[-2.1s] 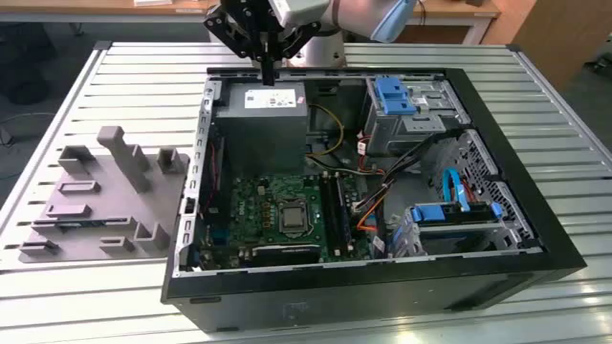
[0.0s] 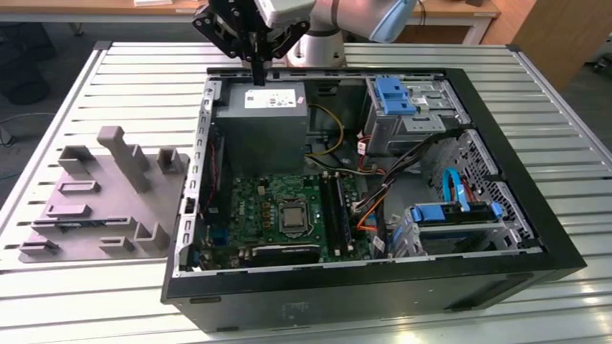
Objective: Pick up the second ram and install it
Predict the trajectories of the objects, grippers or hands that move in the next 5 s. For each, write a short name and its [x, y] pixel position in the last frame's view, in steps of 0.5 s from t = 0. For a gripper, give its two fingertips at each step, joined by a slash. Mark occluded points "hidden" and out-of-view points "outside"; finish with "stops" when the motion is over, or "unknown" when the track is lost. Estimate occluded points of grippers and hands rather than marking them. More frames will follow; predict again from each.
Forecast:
gripper: [261, 85]/[260, 85] [254, 85]/[254, 85] [246, 85]/[246, 85] [237, 86]/[237, 86] [230, 86]/[229, 86] [221, 86]/[221, 86] [212, 86]/[211, 86] [203, 87]/[202, 87] [193, 87]/[193, 87] [183, 87]/[183, 87] [172, 88]/[172, 88]

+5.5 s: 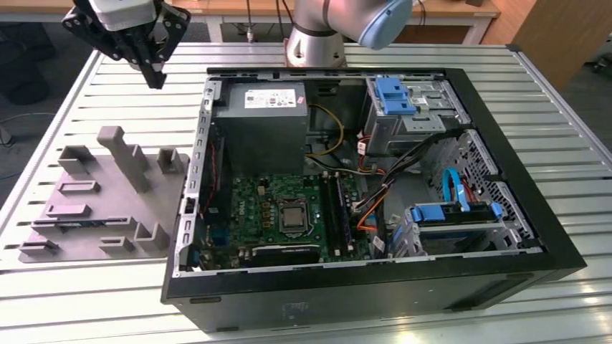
gripper: [161, 88]/[161, 88] [150, 89]/[150, 89] [138, 90]/[138, 90] [127, 91]/[127, 91] [119, 93]/[119, 93] [118, 94]/[117, 94] [117, 95]/[116, 95] [114, 100]/[113, 100] [109, 105]/[109, 105] [105, 110]/[104, 110] [99, 115]/[98, 115]

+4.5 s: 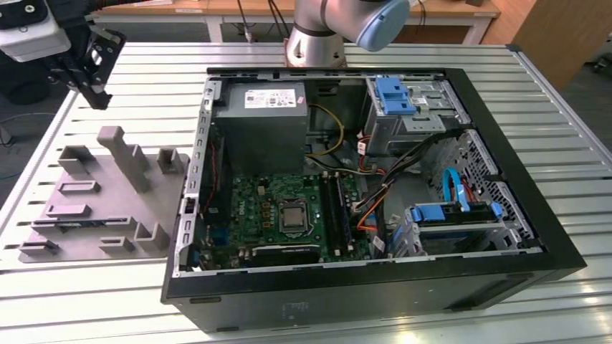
gripper: [105, 110]/[104, 110] [99, 115]/[98, 115] [94, 121]/[93, 121] [90, 125]/[89, 125] [86, 128]/[85, 128] [82, 132]/[81, 132] [78, 137]/[77, 137] [74, 141]/[73, 141] [71, 145]/[70, 145] [68, 149]/[68, 149] [68, 153]/[68, 153]

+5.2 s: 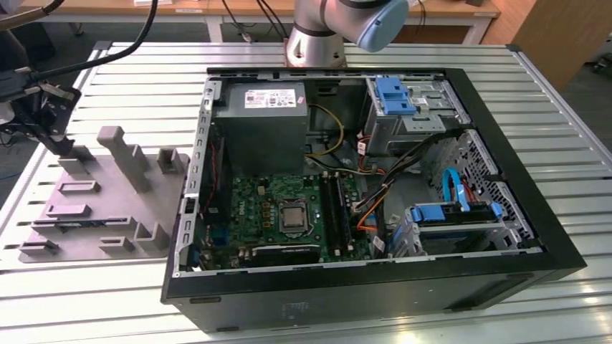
gripper: [68, 155]/[68, 155] [69, 160]/[68, 160] [68, 165]/[67, 165] [66, 170]/[65, 170] [65, 174]/[64, 174] [64, 178]/[63, 178] [63, 181]/[62, 181] stops

